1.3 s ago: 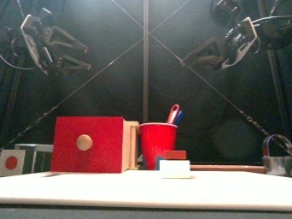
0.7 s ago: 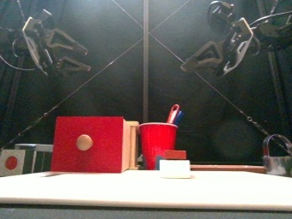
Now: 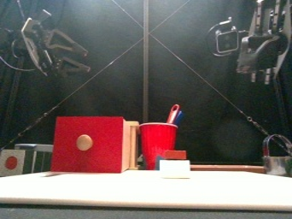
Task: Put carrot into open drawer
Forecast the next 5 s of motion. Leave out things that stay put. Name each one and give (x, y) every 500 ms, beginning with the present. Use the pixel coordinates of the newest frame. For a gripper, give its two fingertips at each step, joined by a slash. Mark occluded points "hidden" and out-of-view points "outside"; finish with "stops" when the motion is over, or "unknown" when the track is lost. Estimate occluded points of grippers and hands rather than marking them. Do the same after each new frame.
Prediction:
orange toy carrot: hidden hidden hidden hidden hidden (288, 149) (171, 97) (146, 102) (121, 106) (97, 124) hidden
robot's left gripper: (86, 67)/(82, 51) (84, 72)/(80, 56) (84, 74)/(81, 58) (84, 74)/(81, 58) (84, 74)/(81, 59) (84, 74)/(81, 58) (84, 74)/(81, 58) (84, 75)/(82, 59) (83, 76)/(81, 60) stops
robot's right gripper: (245, 62)/(245, 62) outside outside outside outside (284, 125)/outside (158, 81)/(173, 99) (115, 80)/(128, 101) (105, 94)/(119, 114) (98, 87)/(115, 113) (87, 77)/(103, 104)

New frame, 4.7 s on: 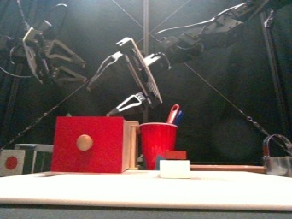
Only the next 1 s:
robot's right gripper: (95, 82)/(111, 108) (92, 77)/(107, 104) (148, 71)/(162, 100)

